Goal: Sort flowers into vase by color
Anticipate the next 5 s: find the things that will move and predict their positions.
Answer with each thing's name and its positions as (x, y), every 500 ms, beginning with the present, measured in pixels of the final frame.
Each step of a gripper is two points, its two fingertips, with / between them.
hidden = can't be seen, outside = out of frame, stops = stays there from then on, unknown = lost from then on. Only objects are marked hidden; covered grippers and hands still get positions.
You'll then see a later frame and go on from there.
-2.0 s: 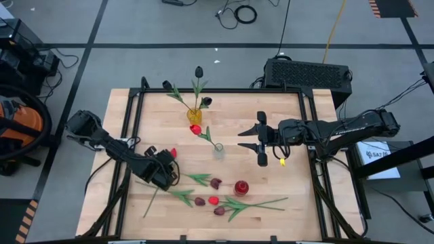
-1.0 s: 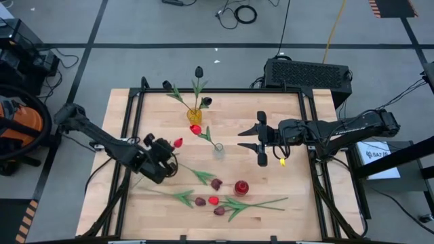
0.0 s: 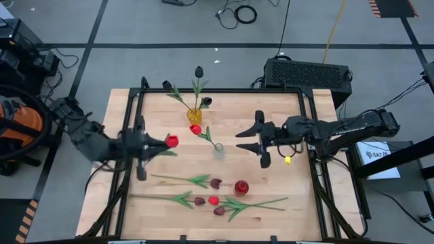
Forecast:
red tulip: (161, 148) (192, 163) (210, 170) (211, 170) (224, 161) (229, 145) (224, 133) (221, 130) (220, 128) (221, 126) (221, 125)
robot's left gripper: (173, 143)/(173, 144) (201, 162)/(201, 163) (220, 163)/(220, 165) (221, 166)/(221, 168) (209, 160)/(210, 172) (188, 161)/(191, 172) (183, 167)/(185, 177) (184, 171)/(186, 180) (184, 171)/(186, 181) (182, 176)/(183, 185) (184, 172)/(185, 181)
robot's right gripper: (236, 145)/(236, 137) (224, 166)/(222, 157) (206, 172)/(205, 164) (205, 167)/(205, 167) (217, 164)/(217, 164) (224, 150)/(224, 150) (222, 137)/(222, 137) (219, 136)/(219, 136) (222, 136)/(222, 132) (235, 138)/(236, 130) (252, 141)/(253, 133)

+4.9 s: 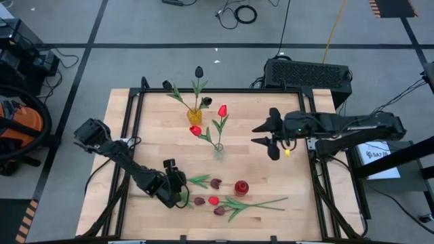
red tulip: (240, 204) (240, 204) (240, 204) (240, 204) (240, 204) (240, 204) (240, 204) (240, 209) (239, 216) (234, 205) (226, 198)
dark purple tulip: (245, 207) (245, 207) (245, 207) (245, 207) (245, 207) (245, 207) (245, 207) (244, 213) (243, 221) (240, 218) (238, 215)
robot's left gripper: (183, 173)/(184, 181) (185, 174)/(186, 183) (200, 183)/(199, 192) (202, 188)/(201, 197) (201, 188)/(201, 197) (202, 187)/(201, 196) (202, 186)/(201, 196) (202, 186)/(201, 196) (202, 186)/(202, 196) (205, 188)/(205, 198) (201, 187)/(200, 198)
robot's right gripper: (251, 140)/(252, 132) (253, 144)/(253, 136) (253, 144)/(253, 136) (265, 176)/(264, 169) (269, 203)/(268, 197) (268, 212)/(267, 207) (268, 211)/(267, 206) (269, 208)/(269, 208) (270, 212)/(270, 212) (265, 205)/(265, 204) (259, 196)/(259, 196)

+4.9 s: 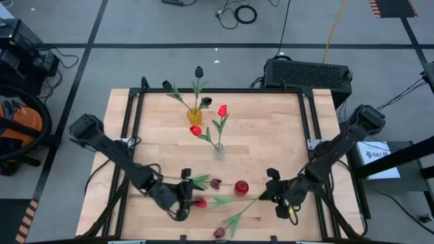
red tulip: (227, 201) (220, 183) (222, 162) (223, 147) (215, 152) (202, 159) (200, 159) (206, 154) (214, 147) (219, 144) (221, 148)
robot's left gripper: (204, 190)/(203, 201) (189, 173)/(189, 185) (180, 158)/(182, 171) (188, 157)/(190, 170) (206, 149)/(209, 162) (218, 153)/(220, 166) (221, 157)/(222, 164) (221, 160)/(221, 161) (224, 149)/(224, 149) (225, 154)/(225, 154) (225, 153)/(225, 155)
robot's right gripper: (260, 199)/(260, 199) (258, 183)/(258, 183) (259, 170)/(259, 170) (258, 153)/(258, 153) (245, 161)/(245, 161) (234, 164)/(234, 164) (227, 166)/(227, 166) (229, 159)/(229, 156) (233, 153)/(233, 142) (219, 159)/(219, 148) (218, 154)/(218, 153)

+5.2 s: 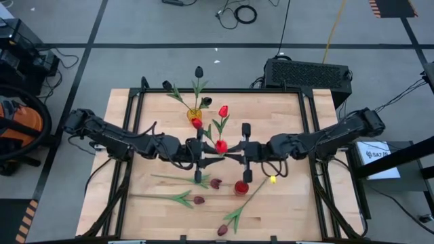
red tulip: (221, 150) (233, 149) (235, 155) (235, 157) (234, 155) (232, 149) (232, 144) (232, 140) (232, 137) (232, 139) (236, 138)
robot's left gripper: (224, 154)/(224, 159) (221, 150)/(222, 160) (223, 149)/(224, 159) (234, 147)/(236, 157) (234, 150)/(235, 154) (232, 146)/(232, 148) (231, 140)/(232, 141) (232, 137)/(233, 139) (232, 136)/(233, 138) (232, 137)/(233, 142) (228, 137)/(230, 145)
robot's right gripper: (220, 153)/(220, 153) (228, 149)/(228, 149) (227, 153)/(227, 153) (227, 153)/(227, 153) (227, 150)/(227, 150) (235, 149)/(235, 142) (250, 146)/(250, 136) stops

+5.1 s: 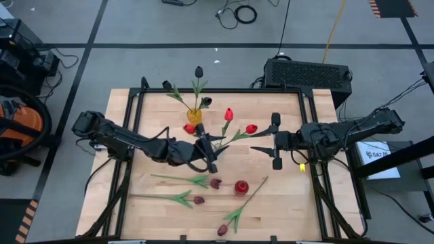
dark purple tulip: (193, 180) (193, 180) (193, 180) (193, 180) (193, 180) (193, 180) (193, 179) (193, 178) (200, 182) (208, 186) (206, 180)
robot's left gripper: (226, 137)/(229, 146) (219, 150)/(220, 160) (221, 163)/(220, 173) (201, 193)/(198, 203) (188, 174)/(188, 182) (185, 175)/(184, 183) (184, 178)/(183, 180) (184, 178)/(184, 178) (193, 183)/(193, 183) (208, 180)/(208, 180) (213, 183)/(213, 183)
robot's right gripper: (250, 147)/(250, 137) (256, 149)/(256, 138) (254, 150)/(254, 139) (254, 150)/(254, 140) (254, 150)/(254, 140) (254, 151)/(254, 141) (256, 154)/(255, 144) (256, 154)/(255, 144) (256, 154)/(255, 144) (250, 158)/(249, 147) (251, 158)/(250, 147)

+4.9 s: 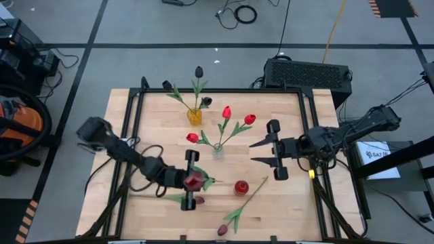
dark purple tulip: (201, 180) (223, 180) (232, 179) (239, 176) (239, 174) (236, 173) (234, 172) stops
robot's left gripper: (214, 181)/(214, 181) (234, 185)/(234, 185) (240, 184)/(240, 184) (243, 179)/(243, 180) (246, 175)/(246, 180) (242, 175)/(243, 180) (234, 177)/(234, 182) (220, 183)/(220, 188) (197, 195)/(196, 200) (188, 195)/(188, 200) (190, 191)/(190, 196)
robot's right gripper: (251, 158)/(249, 147) (256, 156)/(254, 146) (271, 150)/(268, 140) (270, 151)/(268, 140) (270, 151)/(268, 140) (270, 151)/(268, 141) (270, 151)/(267, 141) (269, 153)/(266, 143) (272, 181)/(269, 173) (269, 200)/(266, 192) (259, 196)/(257, 189)

